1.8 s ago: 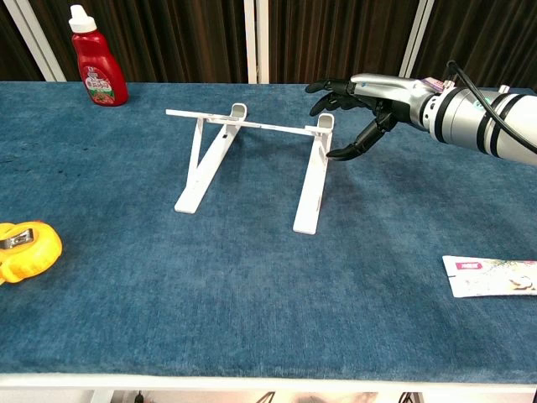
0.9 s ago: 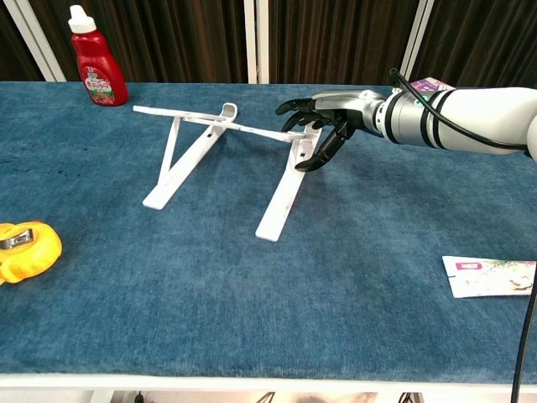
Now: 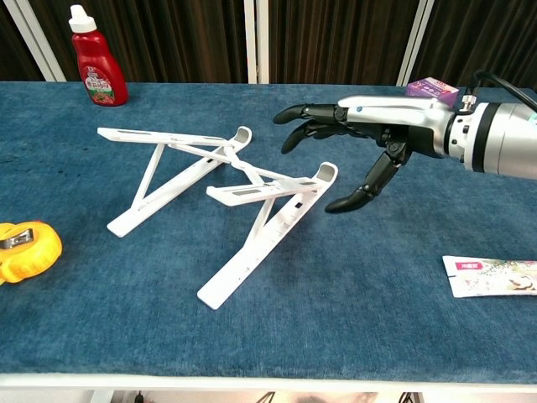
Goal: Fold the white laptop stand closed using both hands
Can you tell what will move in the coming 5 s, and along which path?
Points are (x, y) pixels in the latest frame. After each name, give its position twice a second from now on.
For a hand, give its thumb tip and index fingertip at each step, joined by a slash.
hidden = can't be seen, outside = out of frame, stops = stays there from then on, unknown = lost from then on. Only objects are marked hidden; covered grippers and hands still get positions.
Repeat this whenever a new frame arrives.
white folding laptop stand: (220, 198) (220, 198) (231, 183) (278, 148) (299, 142) (300, 142) (302, 142) (309, 143) (314, 144) stops
right robot hand: (326, 210)/(274, 120) (253, 237)/(207, 132) (281, 154)/(248, 130) (356, 83)/(330, 49) (364, 59)/(360, 9) (361, 74)/(338, 7) (347, 111)/(319, 49) (340, 143)/(318, 94) (308, 150)/(291, 105) (243, 131)/(232, 88) (245, 133)/(236, 90)

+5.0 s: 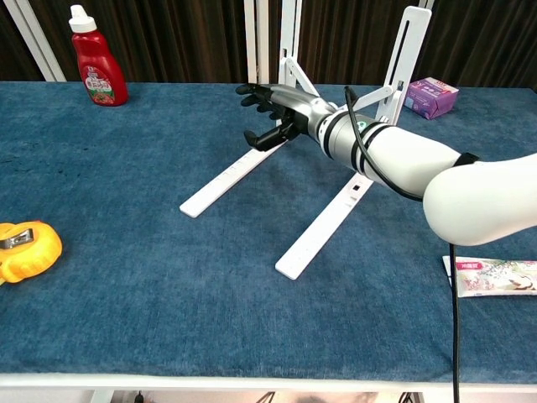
white folding laptop stand: (314, 144) (314, 144) (314, 144) (297, 163) (285, 186) (284, 192) (284, 192) (284, 192) (286, 194) (277, 202) (269, 209)
right robot hand: (245, 133)/(236, 90) (332, 82)/(343, 22) (414, 69)/(427, 7) (422, 146)/(399, 62) (426, 196)/(379, 103) (430, 193)/(404, 139) (400, 186)/(397, 159) (392, 191)/(388, 165) (373, 187)/(370, 163) (354, 188)/(351, 165) (334, 191)/(331, 169)
left robot hand: outside outside outside outside (65, 149)/(119, 50) (146, 158)/(197, 78) (215, 168)/(254, 102) (202, 165)/(240, 103) (209, 177)/(252, 118) (216, 186)/(260, 124) (227, 192)/(267, 126)

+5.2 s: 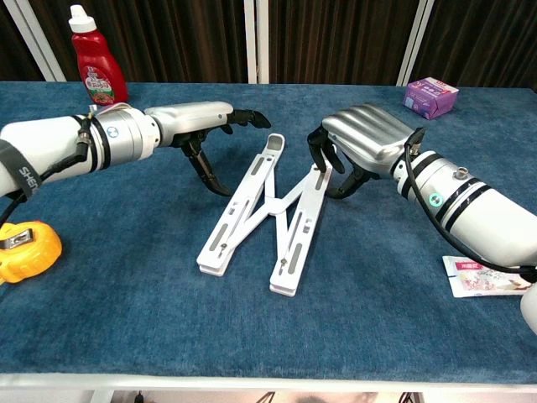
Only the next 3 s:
white folding laptop stand: (267, 212) (267, 212) (257, 209) (254, 207) (265, 204) stops
right robot hand: (326, 193)/(323, 171) (318, 229)/(241, 160) (300, 233)/(211, 187) (283, 231)/(209, 195) (281, 219)/(232, 196) outside outside
left robot hand: (232, 194)/(270, 126) (145, 154)/(180, 68) (106, 165)/(142, 76) (102, 162)/(136, 74) (81, 157)/(117, 66) outside outside

